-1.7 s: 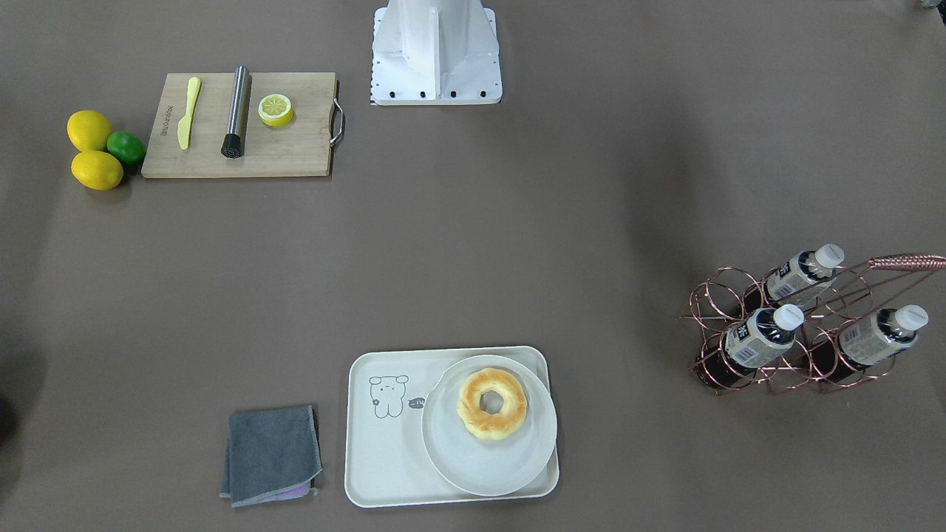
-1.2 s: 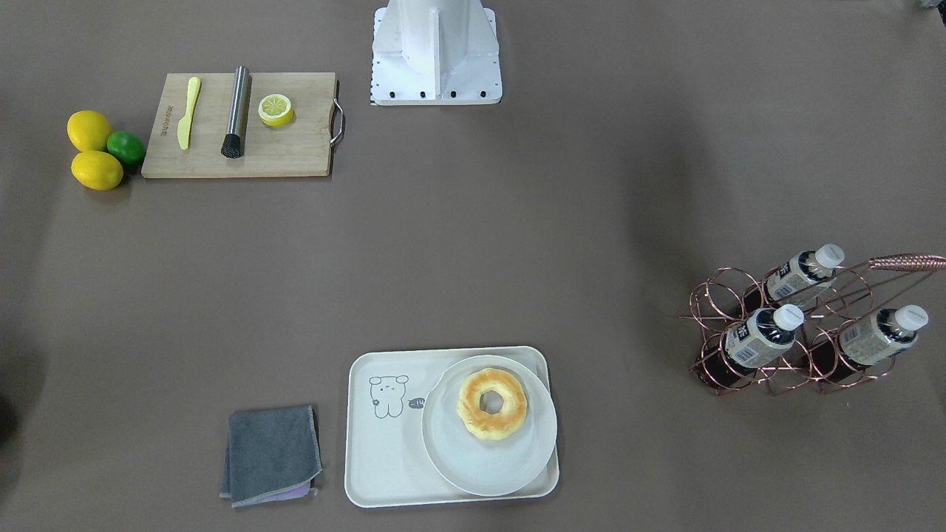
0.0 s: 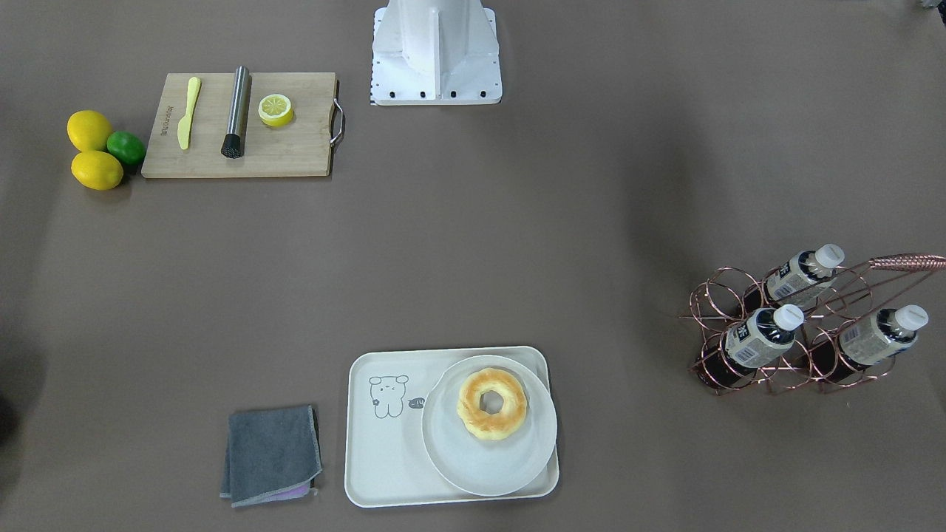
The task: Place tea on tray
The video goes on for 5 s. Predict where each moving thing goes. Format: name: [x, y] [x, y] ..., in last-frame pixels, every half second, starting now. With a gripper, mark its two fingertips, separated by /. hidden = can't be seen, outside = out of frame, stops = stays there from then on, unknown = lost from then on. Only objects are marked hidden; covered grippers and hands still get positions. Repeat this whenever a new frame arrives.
robot's left gripper: outside outside outside outside outside outside outside outside outside/[945, 163] [927, 191]/[861, 176] [871, 203]/[810, 195]

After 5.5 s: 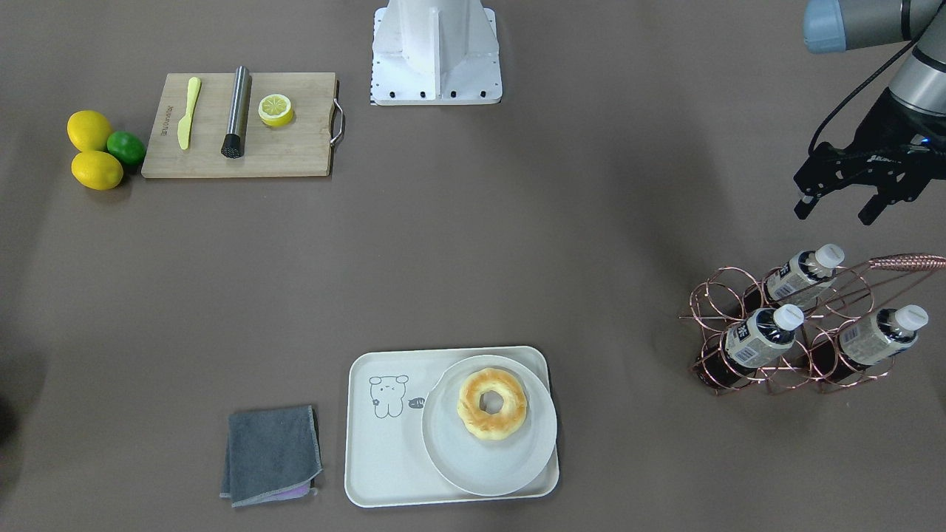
tea bottle with white cap: [785, 282] [785, 282] [785, 282] [785, 282] [787, 281] [797, 272] [818, 246] [838, 221] [791, 201] [677, 187] [567, 181]
robot's left gripper: [863, 221]/[801, 215] [872, 243]/[807, 239] [860, 254]/[797, 249] [854, 257]/[796, 252] [834, 258]/[812, 255] [850, 249]/[827, 246] [892, 235]/[868, 232] [939, 184]/[911, 181] [851, 145]/[826, 141] [728, 146]/[704, 143] [575, 138]/[552, 137]

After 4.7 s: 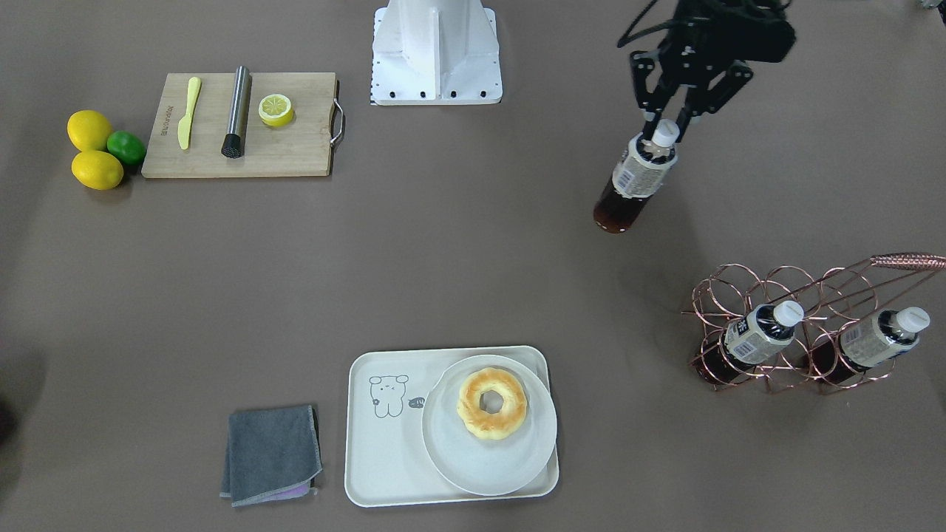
tea bottle with white cap: [634, 182] [527, 181] [456, 183] [444, 191] [439, 196] [443, 198] stops
robot's left gripper: [674, 140]/[651, 138] [524, 140]/[501, 139] [469, 144]/[447, 143] [452, 158]/[430, 157] [453, 161]/[432, 161] [455, 162]/[434, 161] [459, 163]/[437, 162] [472, 150]/[414, 147] [501, 143]/[438, 135] [566, 169]/[506, 154] [632, 204]/[574, 188]

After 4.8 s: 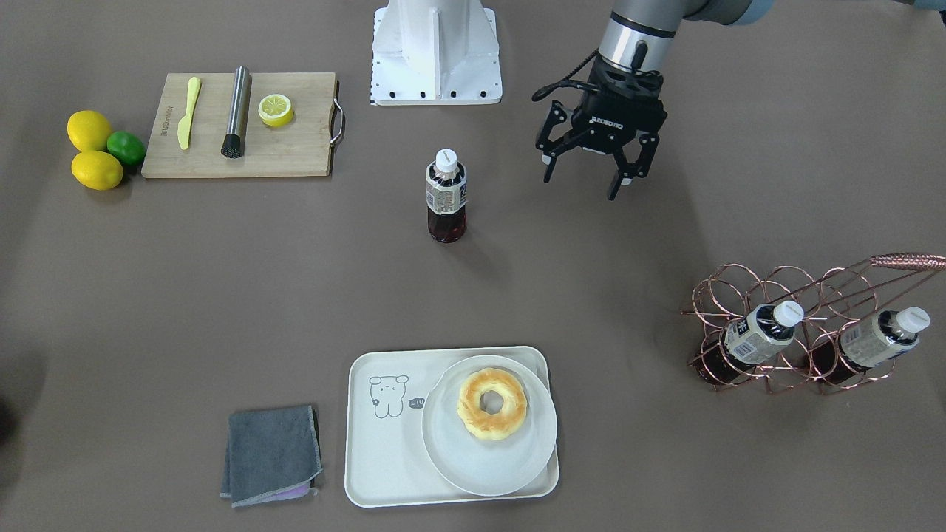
robot's left gripper: [607, 196]/[549, 180] [718, 203]/[658, 187] [893, 191]/[828, 170] outside/[929, 175] outside outside outside stops
robot's right gripper: outside outside outside outside outside [183, 220]/[111, 236] [353, 191]/[287, 199] [429, 162]/[366, 167] [455, 157]/[394, 161] [469, 163]/[409, 166] [470, 173]/[420, 175]

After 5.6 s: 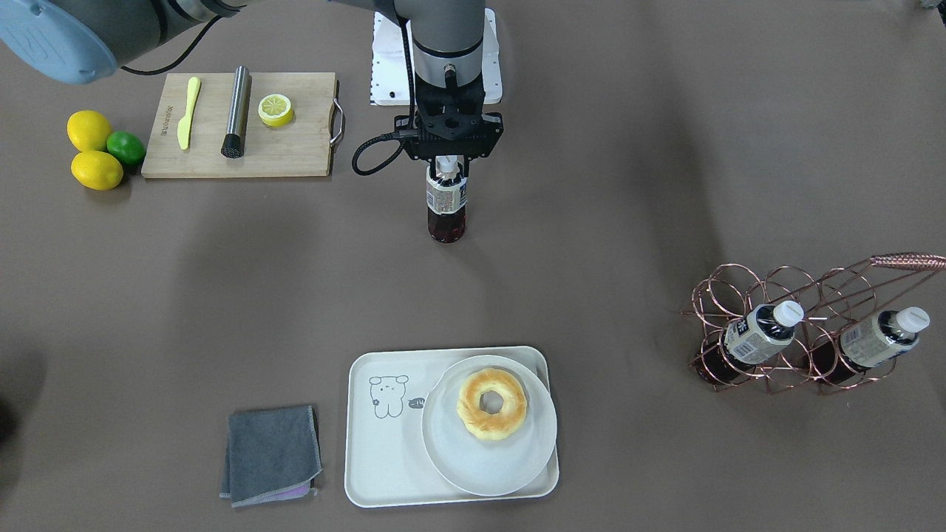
tea bottle with white cap: [446, 199] [446, 199] [446, 199] [446, 199] [445, 199] [437, 204] [421, 213] [383, 294] [341, 388] [360, 400] [370, 406]
robot's right gripper: [461, 174]/[433, 175] [464, 174]/[428, 176] [462, 172]/[425, 172] [460, 168]/[422, 168] [458, 169]/[424, 168] [451, 166]/[429, 166] [433, 173]/[409, 171] [372, 255]/[345, 253] [335, 367]/[307, 364] [344, 394]/[316, 391] [374, 380]/[347, 378]

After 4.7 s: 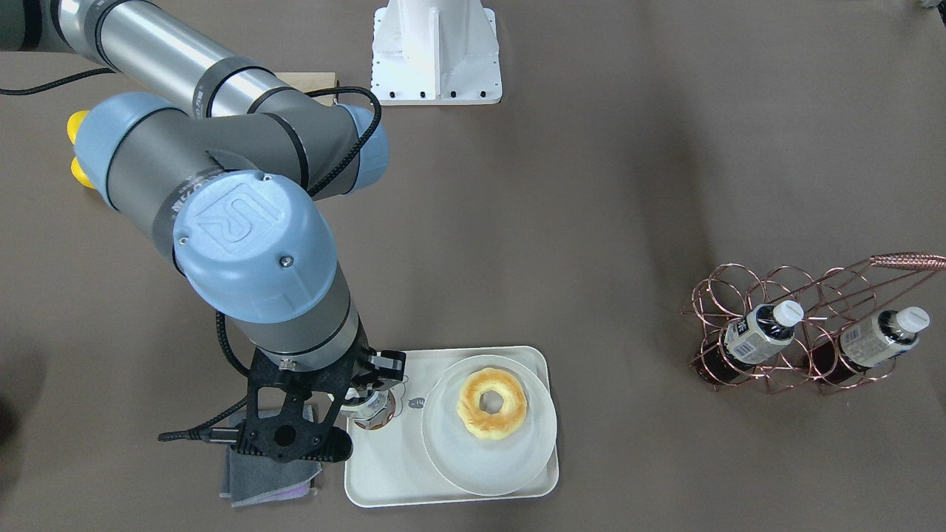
robot's right gripper: [359, 388]/[331, 385] [376, 382]/[350, 380] [378, 392]/[351, 391] [380, 397]/[352, 397] [407, 390]/[342, 390] [406, 294]/[325, 289] [250, 226]/[171, 223] [60, 224]/outside outside outside outside

